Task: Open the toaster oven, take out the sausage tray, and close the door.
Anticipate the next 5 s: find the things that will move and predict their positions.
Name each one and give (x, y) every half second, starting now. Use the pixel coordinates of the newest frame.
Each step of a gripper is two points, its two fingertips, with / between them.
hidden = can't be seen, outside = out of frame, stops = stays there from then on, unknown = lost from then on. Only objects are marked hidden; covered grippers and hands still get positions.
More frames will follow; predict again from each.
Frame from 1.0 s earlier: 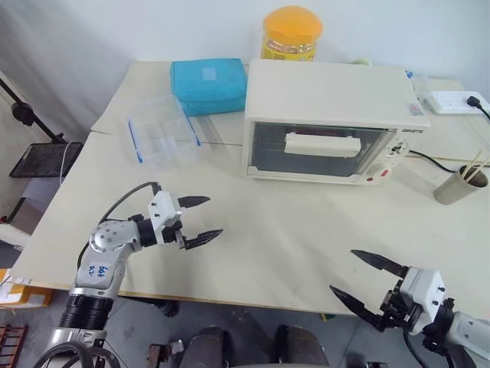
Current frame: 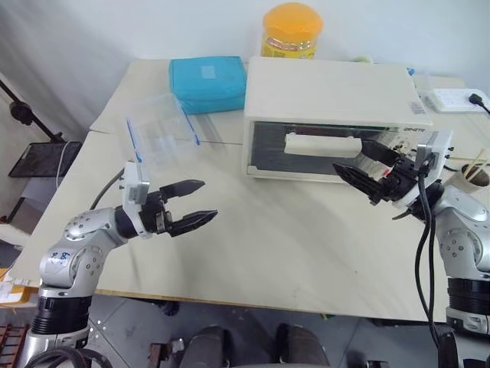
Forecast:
glass oven door with white handle: (315, 151) (315, 163) (317, 178) (317, 197) (305, 209) (302, 208) (297, 208) (292, 207) (292, 206) (294, 206) (299, 205)
ridged metal baking tray: hidden hidden (308, 138) (312, 139) (308, 138) (306, 137) (301, 136) (296, 136) (296, 140) (302, 154) (308, 171)
red sausage: hidden hidden (315, 130) (320, 132) (315, 131) (312, 129) (309, 128) (304, 127) (305, 132) (312, 150) (319, 171)
red sausage: hidden hidden (315, 136) (320, 138) (315, 137) (313, 135) (309, 134) (305, 133) (305, 139) (312, 157) (319, 178)
red sausage: hidden hidden (330, 143) (335, 145) (330, 144) (328, 142) (325, 142) (318, 141) (320, 147) (328, 166) (338, 187)
left gripper: (205, 182)/(218, 212) (229, 173)/(238, 191) (260, 160)/(264, 165) (267, 177)/(269, 180) (266, 202)/(268, 204) (249, 200)/(256, 211) (235, 190)/(249, 212) (243, 177)/(257, 205) (255, 146)/(270, 171) (249, 146)/(263, 165) (243, 156)/(255, 167)
right gripper: (354, 141)/(332, 163) (352, 161)/(330, 190) (352, 182)/(329, 217) (400, 222)/(371, 252) (445, 185)/(403, 213) (336, 145)/(306, 179) (288, 132)/(281, 143) (275, 140)/(273, 143) (275, 145)/(273, 148) (279, 163)/(278, 168) (285, 185)/(286, 192)

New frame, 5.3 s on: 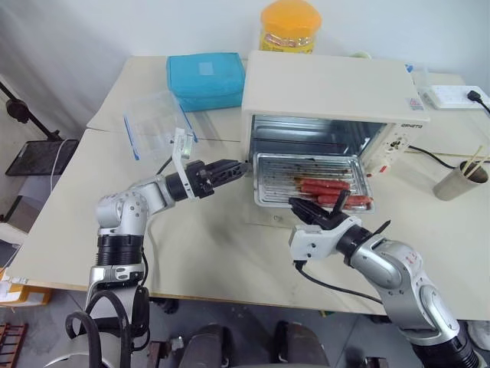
glass oven door with white handle: (302, 204) (302, 204) (302, 204) (303, 204) (304, 206) (302, 205) (304, 202) (315, 182) (322, 150) (318, 149) (312, 148)
ridged metal baking tray: (312, 181) (297, 178) (289, 174) (282, 173) (252, 191) (211, 204) (162, 191) (150, 185) (178, 197) (250, 215) (299, 222)
red sausage: (324, 183) (311, 177) (303, 175) (295, 175) (263, 188) (226, 197) (174, 181) (149, 170) (190, 188) (256, 215) (305, 224)
red sausage: (324, 191) (310, 185) (303, 183) (296, 183) (266, 195) (232, 203) (183, 183) (172, 174) (200, 189) (263, 222) (308, 232)
red sausage: (345, 200) (332, 191) (324, 188) (319, 186) (287, 197) (247, 202) (198, 177) (186, 168) (217, 188) (279, 228) (322, 245)
left gripper: (240, 162)/(250, 168) (254, 167)/(253, 172) (257, 173)/(254, 177) (250, 180)/(247, 184) (223, 200)/(221, 204) (188, 217)/(188, 222) (149, 212)/(151, 217) (141, 207)/(143, 212) (163, 215)/(164, 220) (217, 222)/(215, 225) (268, 219)/(265, 222)
right gripper: (289, 199)/(291, 206) (277, 199)/(280, 207) (269, 199)/(273, 207) (268, 192)/(269, 210) (315, 194)/(312, 209) (365, 212)/(363, 217) (362, 221)/(361, 223) (351, 192)/(351, 195) (364, 176)/(363, 179) (410, 223)/(384, 255) (421, 245)/(388, 274)

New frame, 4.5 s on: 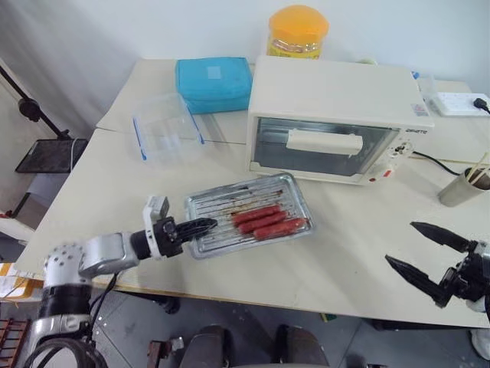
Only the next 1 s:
ridged metal baking tray: (250, 215) (299, 222) (299, 229)
red sausage: (256, 215) (305, 224) (305, 231)
red sausage: (263, 222) (308, 232) (309, 241)
red sausage: (279, 228) (322, 245) (326, 252)
left gripper: (217, 222)/(215, 225) (268, 219)/(265, 222) (269, 221)/(265, 223)
right gripper: (410, 223)/(384, 255) (421, 245)/(388, 274) (413, 243)/(382, 274)

